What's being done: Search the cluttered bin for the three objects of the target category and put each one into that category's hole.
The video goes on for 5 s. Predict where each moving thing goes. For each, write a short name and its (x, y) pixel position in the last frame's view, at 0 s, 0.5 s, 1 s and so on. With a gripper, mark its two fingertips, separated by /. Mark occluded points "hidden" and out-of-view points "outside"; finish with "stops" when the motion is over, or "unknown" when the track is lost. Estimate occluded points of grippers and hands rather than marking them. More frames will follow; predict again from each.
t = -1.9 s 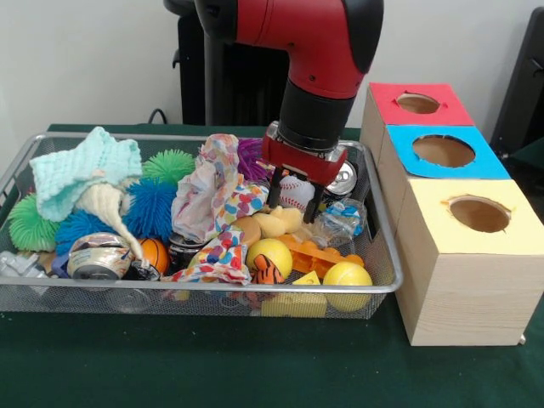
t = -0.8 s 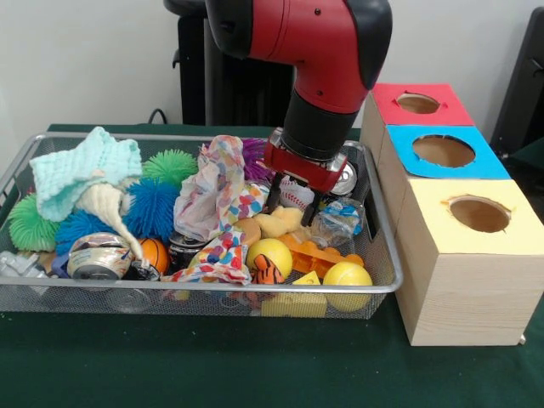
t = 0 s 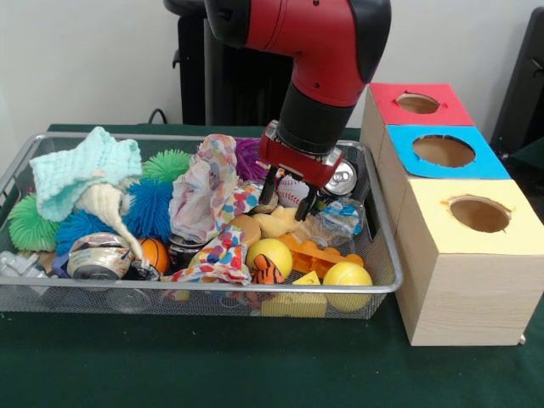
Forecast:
gripper: (289, 216)/(263, 204) (290, 215)/(264, 203) (293, 209)/(267, 196) (303, 210)/(276, 197) (312, 215)/(286, 202) (315, 222)/(290, 209) (315, 222)/(290, 210) (317, 219)/(291, 207) (319, 200)/(293, 185) (323, 202)/(295, 187) (322, 223)/(294, 209)

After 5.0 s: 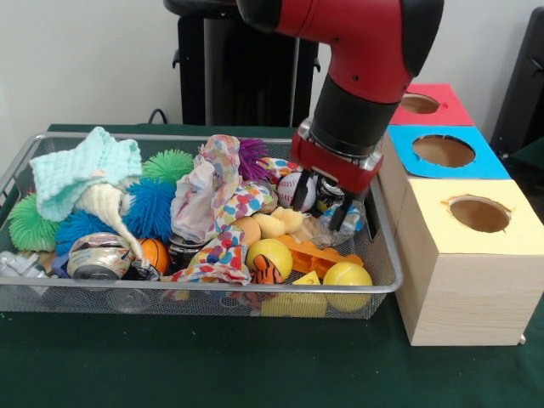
crushed clear plastic bottle: (337, 224) (337, 225) (337, 225) (326, 206) (319, 193) (314, 192) (312, 191) (315, 192) (323, 191) stops
crushed black can: (335, 184) hidden hidden hidden hidden hidden hidden hidden (337, 164) stops
gripper: (322, 223)/(294, 208) (333, 252)/(305, 239) (343, 255)/(315, 242) (333, 220)/(308, 206) (330, 213)/(306, 198) (308, 206)/(308, 206) (302, 207)/(302, 207) (314, 209)/(290, 194) (324, 171)/(298, 156) (316, 163)/(289, 149) (319, 188)/(292, 177)

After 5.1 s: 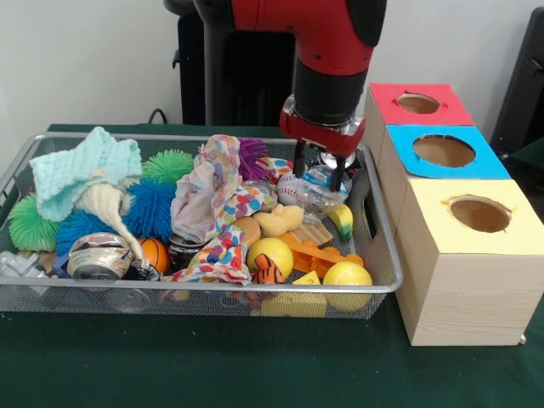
crushed clear plastic bottle: (323, 191) (328, 196) (331, 205) (332, 217) (331, 230) (332, 232) (332, 233) (331, 235) (328, 236) stops
yellow ball: (269, 260) (269, 260) (269, 260) (269, 260) (269, 260) (269, 260) (266, 261) (262, 260) (257, 258) stops
tiger-striped toy: (266, 274) (266, 274) (266, 274) (266, 274) (266, 274) (265, 274) (261, 274) (253, 274) (247, 274) stops
gripper: (323, 188)/(297, 178) (336, 185)/(310, 176) (332, 192)/(307, 184) (339, 209)/(312, 202) (336, 219)/(309, 212) (337, 224)/(310, 216) (337, 226)/(309, 218) (336, 231)/(309, 224) (334, 232)/(307, 225) stops

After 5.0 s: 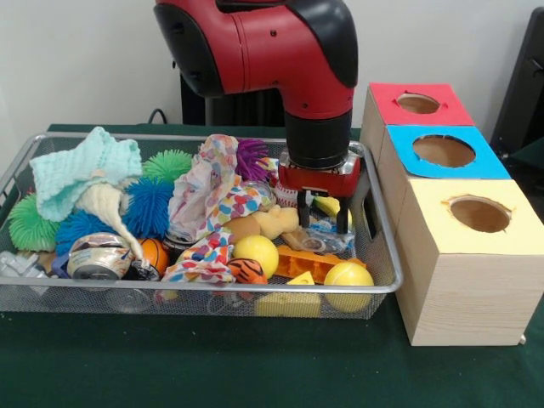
crushed clear plastic bottle: (326, 237) (323, 242) (313, 242) (312, 241) (312, 236) stops
yellow ball: (256, 258) (254, 258) (250, 259) (249, 259) (249, 259) (249, 259) (249, 259) (248, 259) (243, 259) (245, 260) (246, 262)
tiger-striped toy: (245, 274) (243, 273) (237, 272) stops
gripper: (332, 232)/(304, 228) (320, 233)/(317, 232) (308, 233)/(308, 233) (303, 230)/(275, 223) (301, 209)/(273, 199) (294, 200)/(264, 188) (305, 240)/(275, 228) (313, 267)/(285, 255) (293, 269)/(265, 255) (294, 269)/(267, 254) (309, 268)/(282, 253)

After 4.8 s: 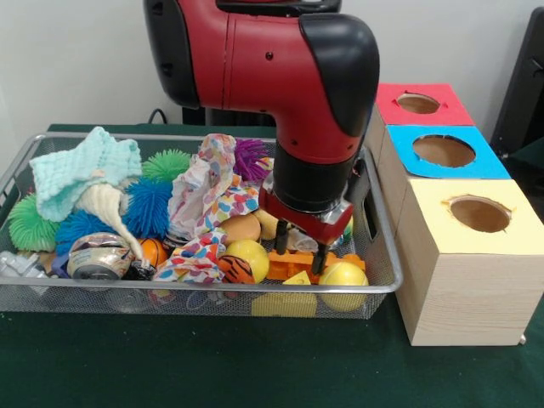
crushed clear plastic bottle: (312, 235) (312, 235) (312, 235) (312, 235) (312, 235) (311, 236) (304, 237) (298, 241) (293, 245) (292, 246) (279, 245)
gripper: (304, 270)/(277, 255) (316, 255)/(288, 240) (321, 249)/(292, 234) (331, 251)/(303, 237) (339, 245)/(312, 232) (339, 240)/(313, 227) (330, 238)/(306, 224) (321, 242)/(296, 228) (314, 249)/(289, 235) (314, 249)/(289, 235) (300, 250)/(275, 235)

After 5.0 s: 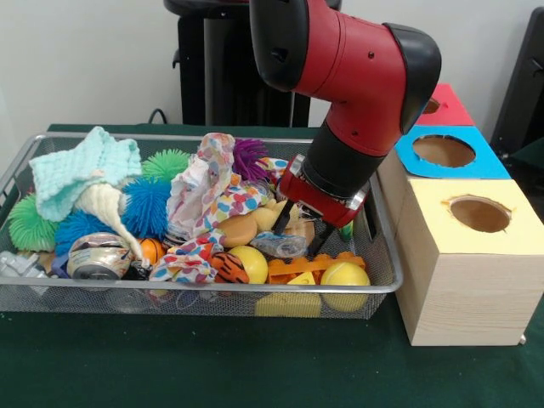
crushed clear plastic bottle: (279, 245) (274, 244) (258, 241) (211, 235) (194, 232) (192, 232) (196, 235) (200, 236) (210, 228) (237, 201) (278, 180)
polka dot cloth: (207, 208) (206, 208) (204, 208) (187, 205) (178, 203) (177, 202) (181, 204) (184, 205) (189, 206) (198, 206) (201, 205)
orange toy brick: (315, 270) (314, 269) (306, 264) stops
tiger-striped toy: (228, 269) (227, 269) (221, 268) (218, 266) stops
gripper: (301, 249)/(276, 235) (299, 250)/(273, 235) (283, 248)/(257, 233) (237, 242)/(212, 225) (202, 235)/(176, 216) (201, 235)/(175, 216) (204, 241)/(178, 224) (202, 241)/(188, 232) (211, 242)/(197, 233) (236, 207)/(222, 197) (287, 178)/(271, 169)

